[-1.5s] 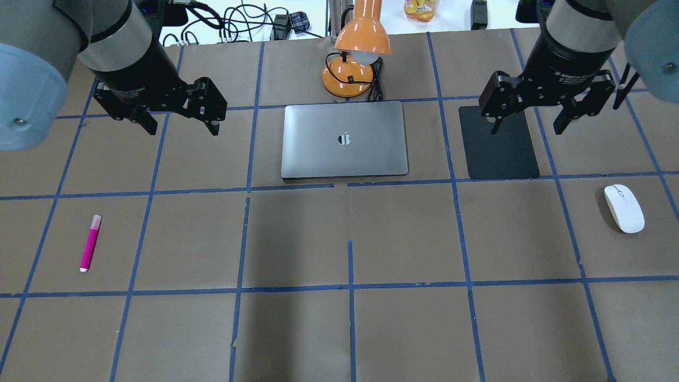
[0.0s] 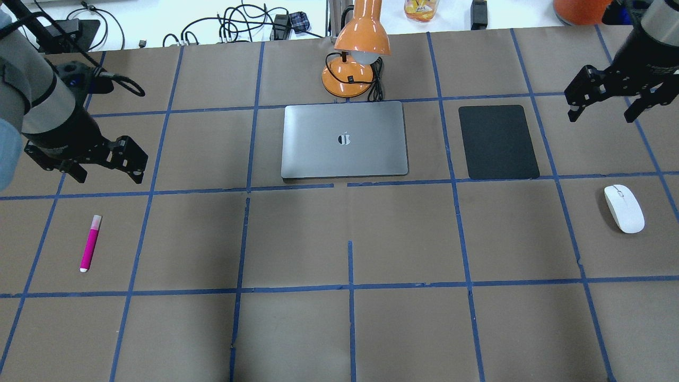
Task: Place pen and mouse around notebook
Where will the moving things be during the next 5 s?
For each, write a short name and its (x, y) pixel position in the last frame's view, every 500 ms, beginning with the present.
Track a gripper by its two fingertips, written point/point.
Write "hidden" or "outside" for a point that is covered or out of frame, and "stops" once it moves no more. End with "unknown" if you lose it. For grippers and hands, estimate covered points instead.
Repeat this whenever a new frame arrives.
pink marker pen: (90, 243) (90, 243) (90, 243) (90, 243) (90, 243) (93, 244) (97, 245) (130, 243) (193, 237) (256, 231) (309, 234)
white computer mouse: (624, 208) (624, 208) (624, 208) (624, 208) (624, 208) (624, 208) (624, 208) (625, 206) (629, 201) (632, 197) (601, 169)
robot's left gripper: (88, 178)/(140, 179) (85, 208)/(129, 212) (85, 226)/(122, 231) (83, 230)/(118, 235) (84, 228)/(118, 234) (96, 235)/(108, 237) (98, 237)/(107, 237) (107, 238)/(114, 237) (165, 224)/(172, 221) (247, 224)/(252, 218) (300, 241)/(303, 234)
robot's right gripper: (571, 119)/(624, 119) (609, 128)/(655, 125) (638, 158)/outside (615, 188)/(655, 186) (604, 200)/(642, 197) (603, 200)/(641, 197) (605, 207)/(644, 203) (606, 210)/(641, 207) (613, 211)/(638, 209) (619, 201)/(645, 198) (586, 167)/(613, 163)

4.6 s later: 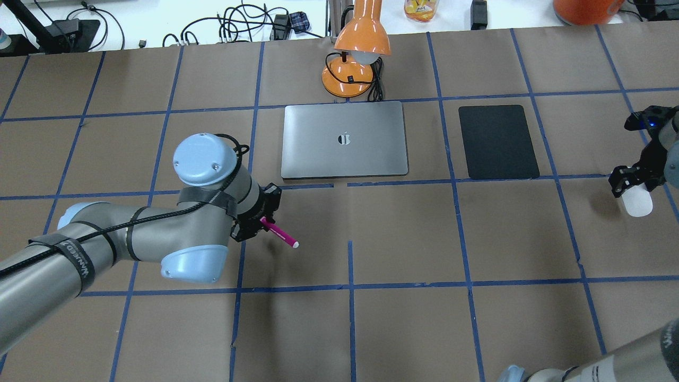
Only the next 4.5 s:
pink marker pen: (274, 229) (322, 236) (345, 229) stops
white computer mouse: (633, 195) (589, 159) (552, 143) (522, 136) (507, 136) (500, 139) stops
robot's left gripper: (267, 228)/(272, 222) (312, 240)/(314, 233) (333, 232)/(335, 225) (333, 235)/(336, 226) (314, 228)/(332, 201) (256, 194)/(300, 178) (199, 164)/(251, 162) (182, 142)/(233, 142) stops
robot's right gripper: (616, 193)/(642, 189) (572, 158)/(599, 155) (535, 142)/(561, 142) (505, 133)/(530, 134) (493, 134)/(517, 136) (486, 139)/(509, 141) (483, 131)/(519, 134) (500, 123)/(542, 125) (503, 132)/(556, 137) (500, 142)/(559, 148)

